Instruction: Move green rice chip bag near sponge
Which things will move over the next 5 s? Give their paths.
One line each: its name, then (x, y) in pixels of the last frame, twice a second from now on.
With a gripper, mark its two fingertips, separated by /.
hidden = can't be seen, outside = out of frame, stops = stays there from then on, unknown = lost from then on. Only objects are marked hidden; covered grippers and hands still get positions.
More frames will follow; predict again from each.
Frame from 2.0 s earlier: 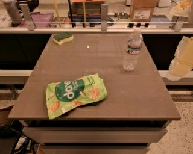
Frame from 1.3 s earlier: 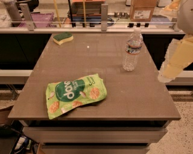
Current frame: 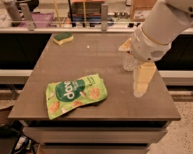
robot gripper with yellow fingers: (138, 95)/(120, 49) (125, 99)/(113, 54) (121, 98)/(112, 54) (118, 98)/(110, 53) (108, 98)/(101, 55) (98, 101)/(93, 59) (87, 106)/(84, 66) (82, 107)/(81, 73) (82, 102)/(81, 81) (82, 98)/(82, 86) (82, 95)/(82, 89)

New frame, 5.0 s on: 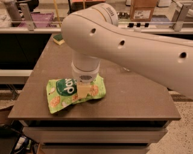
green rice chip bag: (75, 91) (77, 87) (81, 76) (82, 66) (82, 55) (83, 46) (83, 39) (84, 38) (87, 38) (88, 39) (87, 40)
robot gripper with yellow fingers: (82, 95)/(82, 89) (84, 88)/(84, 84) (86, 76)/(86, 72) (87, 65)/(87, 61) (88, 55)/(87, 51) (88, 46)/(88, 42) (89, 39)/(88, 35) (90, 38)/(89, 35) (92, 38)/(91, 35) (92, 38)/(91, 35) (90, 39)/(89, 36)

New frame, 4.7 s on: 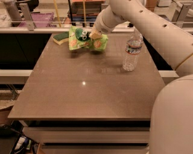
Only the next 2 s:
green rice chip bag: (87, 39) (86, 40) (85, 40) (85, 41) (84, 42)
robot gripper with yellow fingers: (91, 38)/(90, 35) (90, 39)/(89, 36) (89, 39)/(88, 36) (88, 42)/(88, 34) (86, 49)/(89, 28)

